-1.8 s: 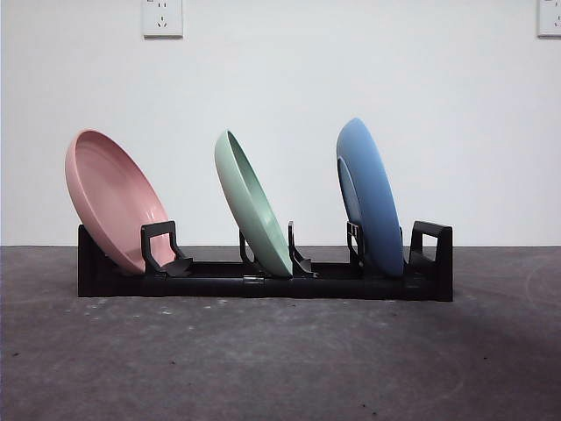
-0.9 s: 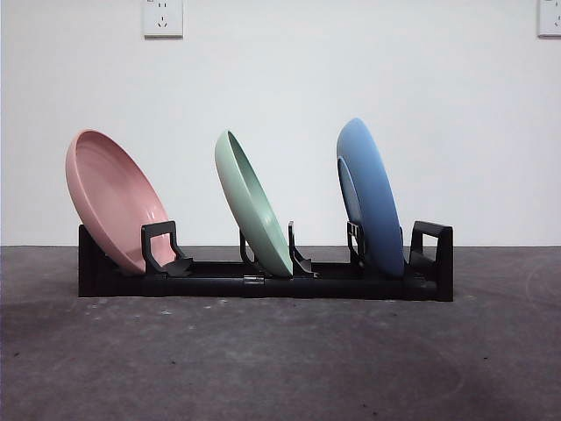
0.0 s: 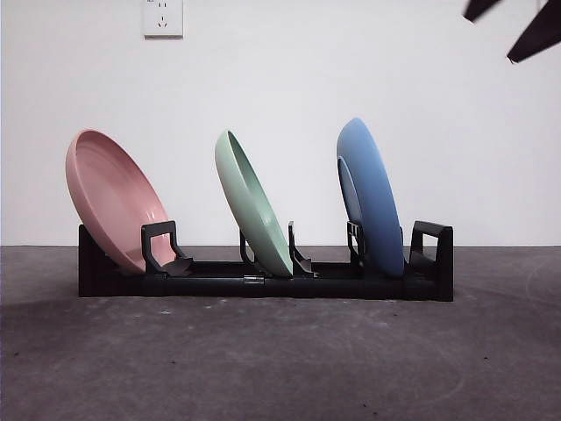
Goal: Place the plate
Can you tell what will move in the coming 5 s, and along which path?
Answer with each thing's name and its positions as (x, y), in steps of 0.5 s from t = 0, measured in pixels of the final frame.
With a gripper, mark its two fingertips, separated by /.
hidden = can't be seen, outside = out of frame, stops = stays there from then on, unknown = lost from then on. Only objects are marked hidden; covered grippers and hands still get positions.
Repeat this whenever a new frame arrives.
blue plate: (371, 197) (371, 197) (371, 197) (370, 194) (376, 130) (369, 38) (408, 79) (410, 226) (322, 310) (275, 346) (275, 351)
right gripper: (467, 19)/(511, 60) (380, 53)/(423, 84) (331, 97)/(368, 114) (339, 133)/(361, 130) (341, 60)/(358, 54) outside (412, 88)/(430, 75) (372, 219)/(388, 204) (239, 331)/(258, 314) (161, 355)/(193, 336) (299, 159)/(330, 161)

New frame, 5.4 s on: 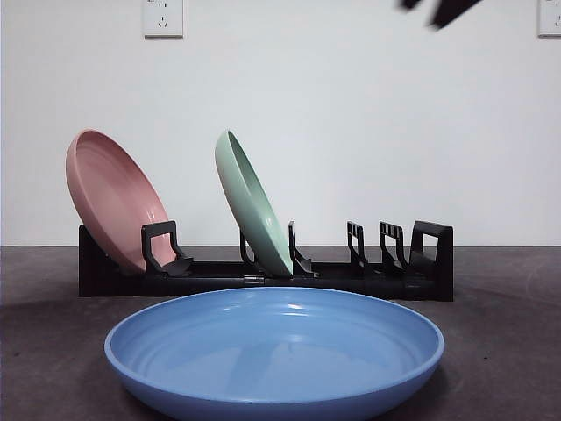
pink plate: (118, 202) (118, 202) (118, 202) (118, 202) (118, 202) (118, 201) (116, 200) (107, 189) (88, 162) (81, 131) (96, 63)
left gripper: outside outside (53, 13)/(115, 2) (79, 89)/(135, 95) (77, 133)/(118, 142) (79, 136)/(100, 143) (75, 136)/(88, 142) (71, 124)/(79, 130) (53, 95)/(60, 103) (47, 62)/(53, 69) outside

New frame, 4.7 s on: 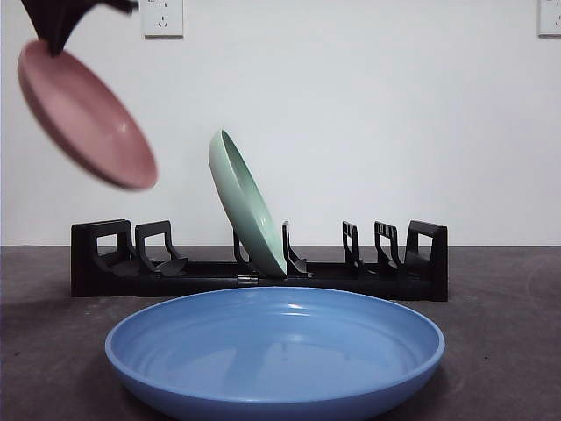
pink plate: (87, 115) (102, 31) (110, 26) (107, 55) (154, 102) (201, 165) (250, 265) (264, 325) (266, 334) stops
left gripper: (48, 48)/(54, 56) outside outside outside (2, 75)/(31, 67) (50, 147)/(88, 141) (100, 241)/(139, 237) (119, 295)/(157, 291) (103, 319)/(172, 289) outside outside
right gripper: outside outside outside outside outside outside outside outside outside (373, 27)/(414, 63) (273, 49)/(312, 84)

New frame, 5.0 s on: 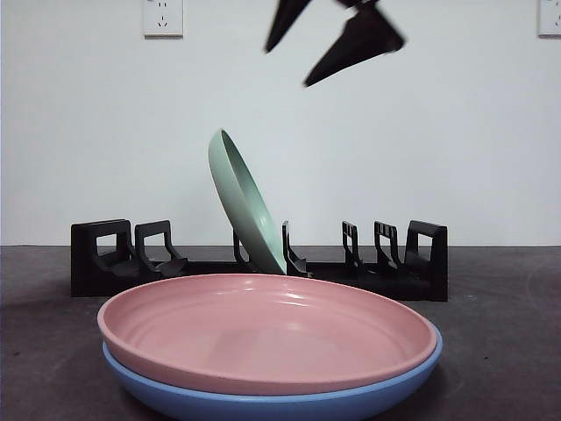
green plate: (246, 204) (246, 204) (246, 204) (245, 203) (239, 186) (256, 105) (275, 81) (278, 153) (267, 258) (267, 304) (267, 321)
right gripper: (266, 51)/(305, 85) (215, 121)/(251, 148) (208, 134)/(225, 145) (205, 140)/(218, 140) (199, 119)/(212, 119) (214, 19)/(229, 19) outside (194, 163)/(213, 151) (160, 249)/(193, 234) (57, 322)/(149, 293) (193, 131)/(262, 130)

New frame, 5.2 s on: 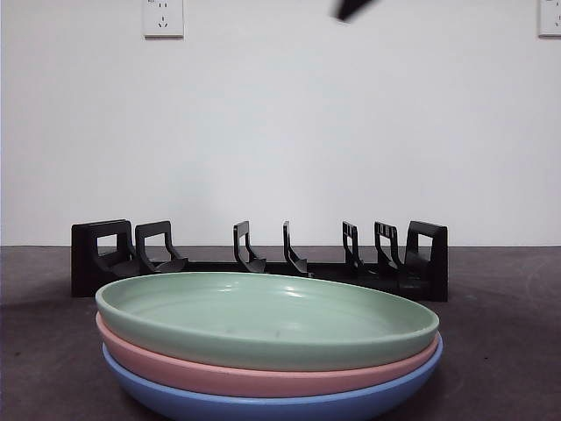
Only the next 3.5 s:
right gripper: (298, 0)/(339, 18) (491, 0)/(518, 38) outside outside outside outside outside outside

